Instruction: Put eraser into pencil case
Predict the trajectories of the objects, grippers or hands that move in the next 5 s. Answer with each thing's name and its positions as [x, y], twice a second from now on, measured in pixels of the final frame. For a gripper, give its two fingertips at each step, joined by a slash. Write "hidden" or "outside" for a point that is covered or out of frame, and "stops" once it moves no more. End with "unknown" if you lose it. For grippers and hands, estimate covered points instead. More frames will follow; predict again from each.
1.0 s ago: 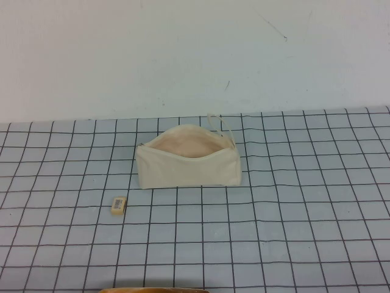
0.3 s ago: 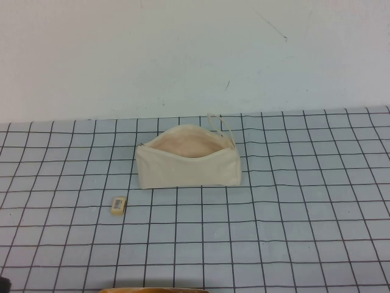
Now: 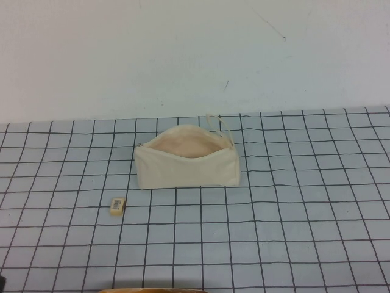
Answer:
small yellow eraser: [119, 206] [119, 206] [119, 206] [119, 206] [119, 206] [119, 206] [113, 181] [161, 140] hidden hidden hidden
robot's left gripper: outside [6, 227]/[6, 227] [53, 179]/[53, 179] [96, 188]/[118, 195] [109, 204]/[131, 210] [112, 206]/[130, 210] [107, 195]/[117, 198] [159, 118]/[169, 121] [169, 129]/[194, 137] [130, 114]/[131, 115] [43, 199]/[43, 200]

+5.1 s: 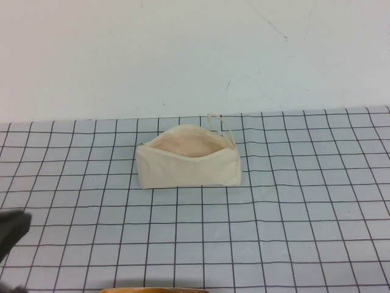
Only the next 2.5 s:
robot's left gripper: [23, 217]/[24, 217] [8, 259]/[8, 259] outside outside stops

